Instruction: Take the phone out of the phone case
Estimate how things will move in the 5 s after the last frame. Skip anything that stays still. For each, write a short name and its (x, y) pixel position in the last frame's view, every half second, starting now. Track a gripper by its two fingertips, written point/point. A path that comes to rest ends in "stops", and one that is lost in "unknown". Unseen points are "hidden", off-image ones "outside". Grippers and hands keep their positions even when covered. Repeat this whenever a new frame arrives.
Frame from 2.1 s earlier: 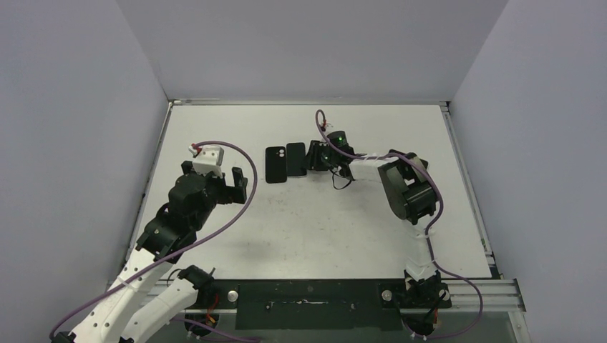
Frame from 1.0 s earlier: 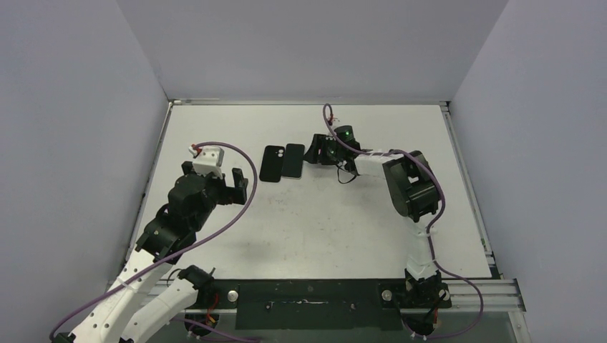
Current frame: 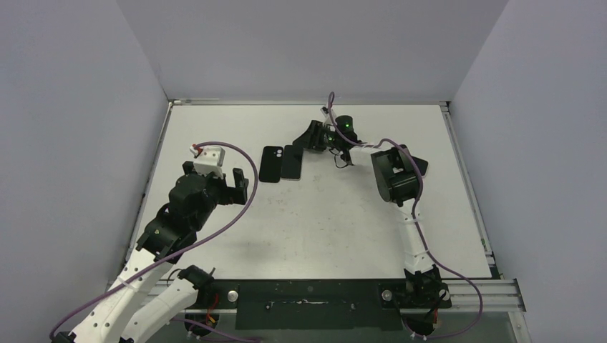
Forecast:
black phone: (407, 162) (407, 162) (407, 162) (407, 162) (407, 162) (404, 163) (395, 166) (390, 168) (389, 168) (388, 168) (384, 170)
beige phone case: (407, 162) (407, 162) (407, 162) (407, 162) (407, 162) (404, 163) (395, 166) (390, 168) (389, 168) (388, 168) (384, 170)
robot's right gripper: (292, 144)/(299, 145) (292, 145)/(299, 146) (295, 146)/(304, 146) (365, 124)/(384, 127) (405, 133)/(427, 140) (405, 144)/(425, 152) (388, 164)/(407, 172) (377, 174)/(400, 178) (376, 174)/(399, 176) (374, 173)/(398, 174) (375, 176)/(393, 176)

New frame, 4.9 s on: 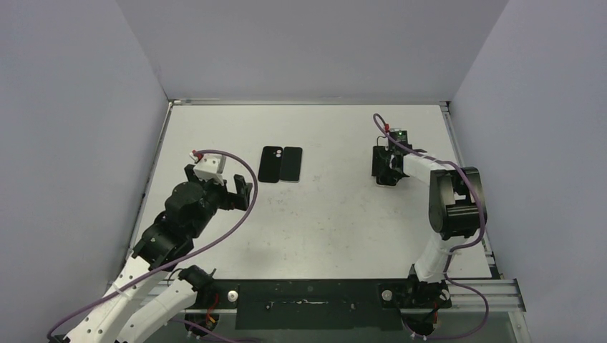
black phone: (386, 168) (368, 182) (337, 184) (308, 189) (303, 188) (297, 187) (291, 185) (290, 181) (289, 177) stops
beige phone case: (386, 168) (368, 182) (337, 184) (308, 189) (303, 188) (297, 187) (291, 185) (290, 181) (289, 177) stops
robot's left gripper: (221, 176)/(250, 183) (237, 181)/(263, 183) (267, 192)/(285, 190) (286, 186)/(301, 185) (293, 192)/(299, 191) (298, 188)/(299, 188) (289, 181)/(290, 181) (286, 174)/(286, 173) (288, 174)/(288, 173) (290, 171)/(290, 170) (292, 166)/(292, 165)
robot's right gripper: (376, 174)/(393, 175) (359, 189)/(377, 188) (330, 195)/(347, 190) (303, 207)/(318, 197) (293, 210)/(308, 198) (293, 206)/(311, 193) (307, 201)/(327, 185) (303, 201)/(317, 191) (298, 202)/(304, 195) stops

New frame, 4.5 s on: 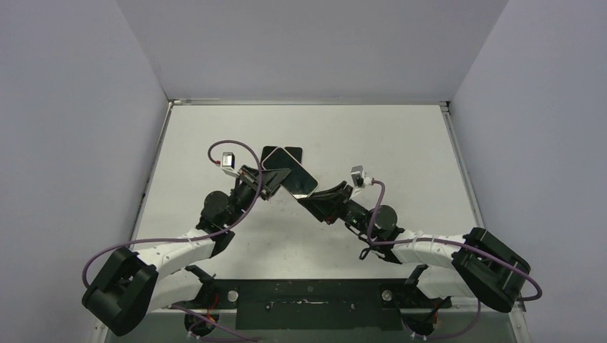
black phone: (289, 172) (288, 174) (287, 175) (287, 179) (288, 184) (288, 189) (289, 191) (290, 194) (291, 196) (291, 197) (287, 191)
beige phone case: (289, 172) (288, 174) (287, 175) (287, 179) (288, 184) (288, 189) (289, 191) (290, 194) (291, 196) (291, 197) (287, 191)
robot's left gripper: (290, 170)/(290, 169) (292, 166)/(292, 165) (293, 172)/(294, 172) (289, 178)/(290, 178) (290, 185)/(290, 186) (292, 184)/(293, 184) (294, 187)/(294, 188) (294, 189)/(295, 190) (295, 190)/(295, 191) (296, 186)/(296, 187) (292, 185)/(292, 185)
robot's right gripper: (300, 199)/(301, 198) (298, 199)/(300, 196) (306, 199)/(307, 198) (311, 211)/(315, 198) (297, 217)/(298, 208) (298, 218)/(298, 218) (298, 223)/(297, 214) (298, 219)/(298, 218) (297, 220)/(297, 218) (294, 216)/(294, 214) (303, 204)/(306, 195)

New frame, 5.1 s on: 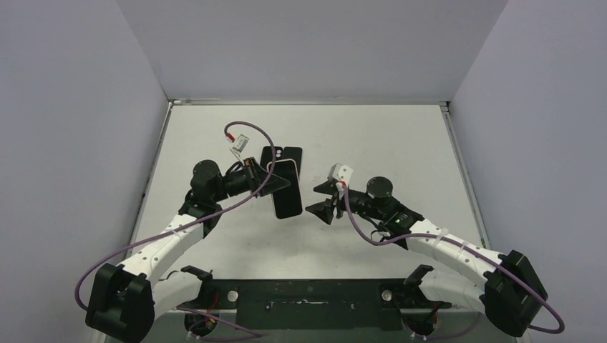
robot's right gripper: (306, 207)/(312, 191) (304, 206)/(310, 199) (298, 209)/(303, 206) (297, 208)/(302, 205) (298, 205)/(302, 203) (296, 213)/(299, 211) (294, 215)/(296, 212) (293, 213)/(295, 210) (297, 201)/(300, 195) (289, 208)/(293, 204) (289, 207)/(294, 204)

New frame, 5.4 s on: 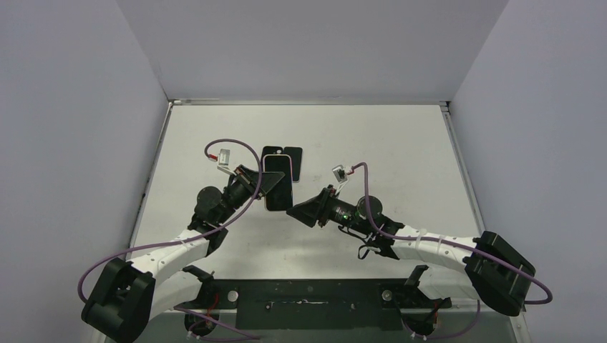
black phone: (278, 182) (278, 182) (277, 181) (281, 181) (283, 182) (292, 176) (301, 168) (308, 160) (307, 162) (305, 164) (302, 166)
beige phone case: (278, 182) (278, 182) (277, 181) (281, 181) (283, 182) (292, 176) (301, 168) (308, 160) (307, 162) (305, 164) (302, 166)
robot's left gripper: (282, 172)/(283, 172) (283, 171)/(283, 171) (281, 171)/(282, 170) (286, 171)/(286, 171) (289, 172)/(289, 172) (295, 178)/(297, 180) (284, 184)/(290, 192) (288, 189)/(295, 196) (290, 189)/(297, 194) (289, 187)/(295, 190) (287, 182)/(292, 185)
robot's right gripper: (288, 211)/(293, 208) (287, 210)/(292, 207) (287, 207)/(292, 204) (286, 205)/(289, 201) (288, 203)/(290, 200) (292, 199)/(292, 199) (306, 181)/(306, 181) (309, 179)/(309, 178) (307, 181)/(307, 181) (306, 182)/(306, 182) (303, 186)/(303, 186)

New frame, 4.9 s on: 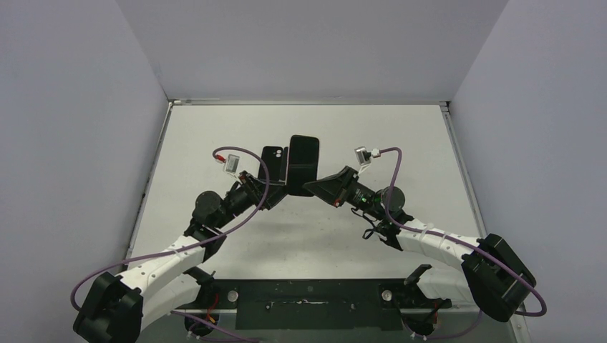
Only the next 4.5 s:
black phone: (303, 166) (297, 171) (299, 176) (314, 183) (325, 184) (328, 185) (327, 185) (327, 182) (326, 177) (325, 171)
beige phone case: (303, 166) (297, 171) (289, 158) (262, 138) (248, 146) (247, 156) (250, 159) stops
robot's left gripper: (286, 183)/(291, 185) (293, 182)/(294, 183) (287, 174)/(287, 175) (259, 148)/(260, 148) (238, 156)/(239, 156) (242, 163)/(243, 163) (246, 167)/(246, 166) (245, 172)/(253, 170) (227, 170)/(249, 167) (213, 160)/(241, 160)
robot's right gripper: (304, 185)/(304, 185) (300, 191)/(300, 191) (301, 192)/(302, 192) (317, 201)/(317, 201) (329, 200)/(330, 200) (332, 201)/(332, 201) (331, 202)/(331, 202) (331, 202)/(332, 202) (333, 193)/(334, 193) (327, 186)/(328, 186)

